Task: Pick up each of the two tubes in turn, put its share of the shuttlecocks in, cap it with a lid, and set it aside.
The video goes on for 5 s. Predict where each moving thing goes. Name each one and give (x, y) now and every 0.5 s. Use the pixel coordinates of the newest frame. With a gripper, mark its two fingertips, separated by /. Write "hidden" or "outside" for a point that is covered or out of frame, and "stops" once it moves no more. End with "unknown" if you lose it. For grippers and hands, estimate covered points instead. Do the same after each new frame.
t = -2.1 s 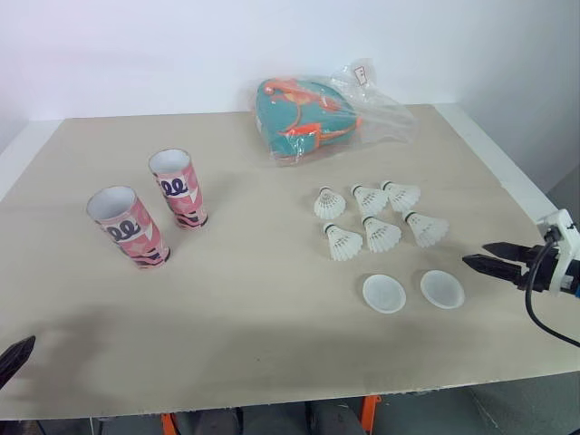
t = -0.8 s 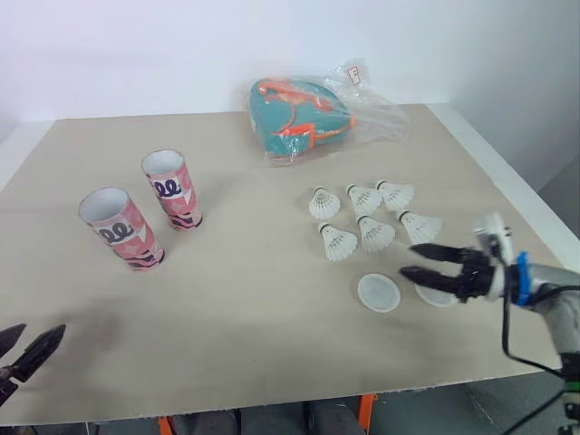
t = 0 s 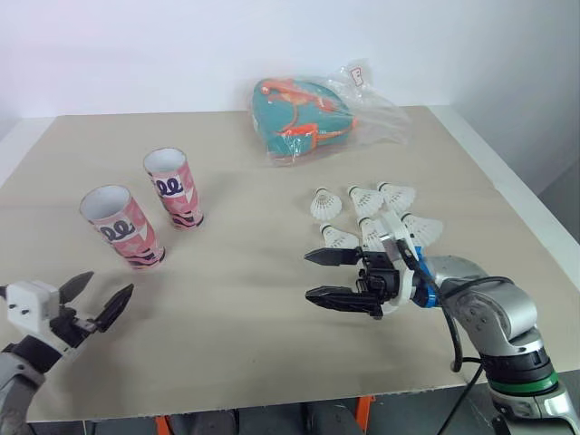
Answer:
pink shuttlecock tube: (126, 227) (126, 227) (122, 222) (122, 226) (130, 274) (150, 282) (169, 291) (169, 293) (168, 295) (171, 288) (183, 284)
white shuttlecock: (342, 242) (342, 242) (342, 242) (342, 242) (342, 242) (342, 242) (342, 239) (317, 235) (297, 247) (259, 235) (218, 244)
left gripper: (93, 272)/(133, 284) (118, 245)/(156, 254) (127, 234)/(169, 243) (125, 237)/(168, 249) (130, 272)/(143, 306) (145, 279)/(153, 315) (162, 292)/(169, 330) (162, 294)/(169, 332) (162, 295)/(169, 334) (167, 294)/(174, 331) (178, 291)/(186, 328)
right gripper: (304, 256)/(304, 295) (310, 256)/(310, 296) (317, 256)/(314, 296) (317, 252)/(313, 292) (325, 250)/(314, 285) (336, 252)/(314, 278) (342, 243)/(311, 265) (332, 245)/(315, 252) (314, 258)/(308, 264) (285, 244)/(280, 250) (248, 241)/(245, 249)

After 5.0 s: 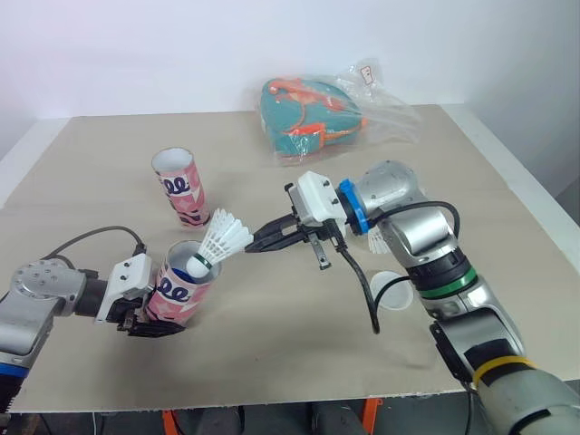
white shuttlecock: (218, 244) (202, 262) (186, 281) (184, 288) (187, 289) (187, 289) (187, 289) (188, 288) (190, 288) (190, 288) hidden
white shuttlecock: hidden hidden hidden (328, 203) (328, 203) hidden (317, 198) (305, 190) (286, 176) (248, 237) (214, 259)
right gripper: (248, 241)/(245, 249) (234, 225)/(243, 256) (219, 209)/(242, 263) (315, 208)/(297, 238) (322, 212)/(296, 229) (324, 205)/(302, 212) (319, 205)/(312, 208) (310, 193)/(304, 198) (302, 186)/(295, 193) (267, 242)/(262, 251) (238, 249)/(238, 267)

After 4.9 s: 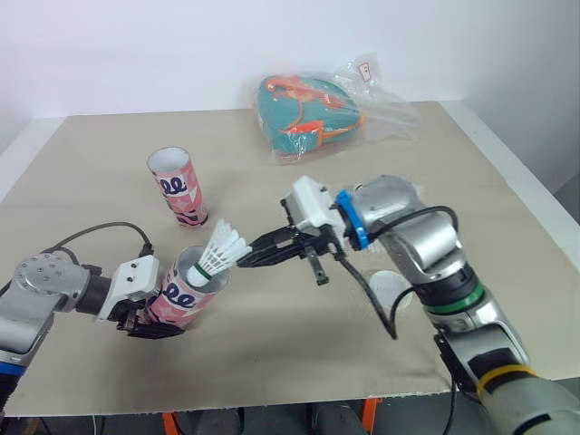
white shuttlecock: (219, 254) (194, 278) (195, 278) (197, 278) (197, 279) (197, 279) (197, 279) (197, 279) hidden hidden hidden
white shuttlecock: hidden (380, 234) (382, 235) (384, 236) (387, 234) (391, 232) (389, 229) (375, 227) (313, 238) (250, 248) (210, 264)
right gripper: (241, 255)/(237, 264) (226, 226)/(245, 278) (309, 236)/(304, 271) (392, 246)/(363, 265) (389, 238)/(358, 253) (385, 234)/(358, 245) (385, 232)/(372, 236) (370, 230)/(365, 235) (307, 235)/(309, 249) (245, 239)/(254, 263) (208, 227)/(224, 269)

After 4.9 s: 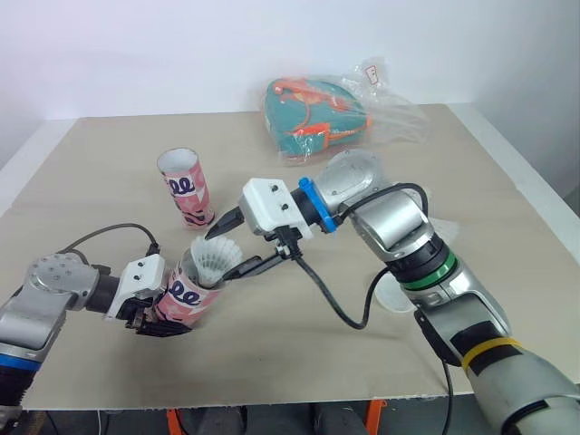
pink shuttlecock tube: (193, 285) (194, 285) (194, 285) (192, 285) (191, 285) (196, 283) (211, 260) (249, 259) (264, 262) (268, 266) (273, 265)
white shuttlecock: (213, 261) (203, 273) (203, 273) (201, 273) (199, 274) (203, 271) (212, 247) (249, 245) (264, 249) (268, 252) (273, 251)
round white plastic lid: (396, 294) (396, 294) (396, 294) hidden hidden (401, 295) (393, 293) (391, 292) (389, 293) (360, 278) (316, 235)
left gripper: (184, 293)/(192, 329) (184, 293)/(192, 329) (184, 292)/(191, 328) (183, 292)/(190, 328) (182, 292)/(190, 328) (189, 289)/(197, 325) (219, 265)/(229, 301) (262, 263)/(272, 299) (275, 267)/(285, 304) (278, 270)/(287, 307) (280, 269)/(289, 305)
right gripper: (205, 238)/(221, 278) (218, 205)/(229, 245) (215, 250)/(217, 256) (201, 260)/(203, 266) (186, 271)/(189, 277) (238, 221)/(240, 228) (335, 224)/(339, 245) (379, 249)/(384, 271) (378, 269)/(381, 281) (351, 258)/(351, 265) (304, 207)/(304, 215)

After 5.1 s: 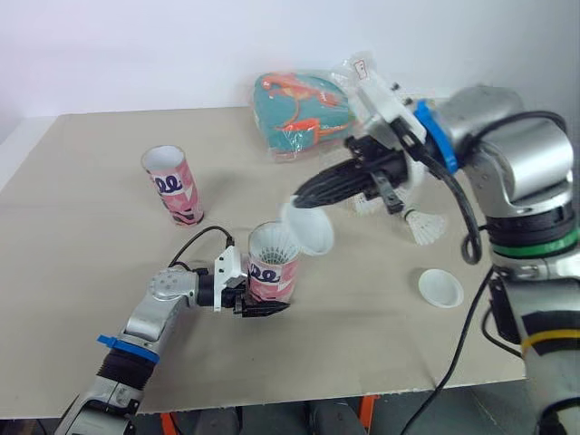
round white plastic lid: (307, 226) (283, 237) (275, 243) (268, 237) (271, 241) (271, 246) (274, 248) (273, 248) (272, 247) (269, 247) (265, 246)
right gripper: (295, 195)/(294, 204) (266, 211)/(267, 219) (258, 220)/(261, 226) (252, 215)/(254, 221) (253, 221)/(256, 228) (250, 226)/(253, 233) (254, 228)/(257, 235) (252, 225)/(259, 238) (246, 216)/(265, 246) (248, 227)/(260, 248) (249, 238)/(256, 251)

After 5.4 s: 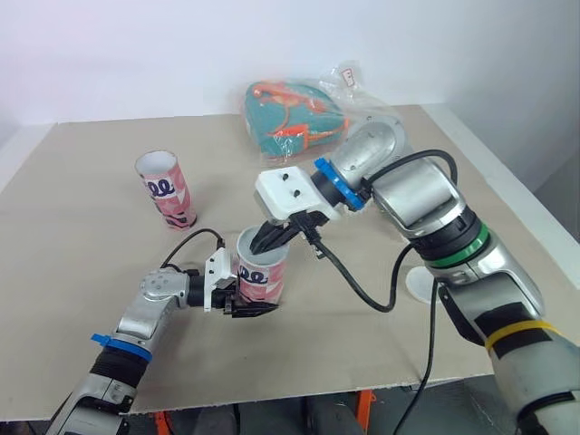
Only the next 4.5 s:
pink shuttlecock tube: (262, 266) (261, 263) (260, 260) (266, 256) (253, 257) (266, 245) (331, 182) (432, 126) (480, 166) (511, 189)
round white plastic lid: (263, 246) (261, 242) (258, 238) (266, 234) (249, 236) (265, 221) (341, 147) (460, 84) (507, 132) (538, 161)
left gripper: (269, 269)/(278, 306) (267, 266)/(276, 304) (264, 263)/(274, 302) (257, 262)/(267, 301) (201, 243)/(217, 279) (199, 222)/(215, 267) (257, 208)/(272, 253) (302, 195)/(316, 238) (313, 190)/(331, 228) (322, 184)/(342, 220)
right gripper: (250, 247)/(253, 253) (269, 248)/(269, 266) (287, 248)/(286, 279) (295, 247)/(293, 288) (270, 249)/(266, 290) (269, 237)/(263, 274) (329, 182)/(317, 208) (427, 132)/(406, 142) (472, 169)/(445, 180) (503, 197)/(466, 209)

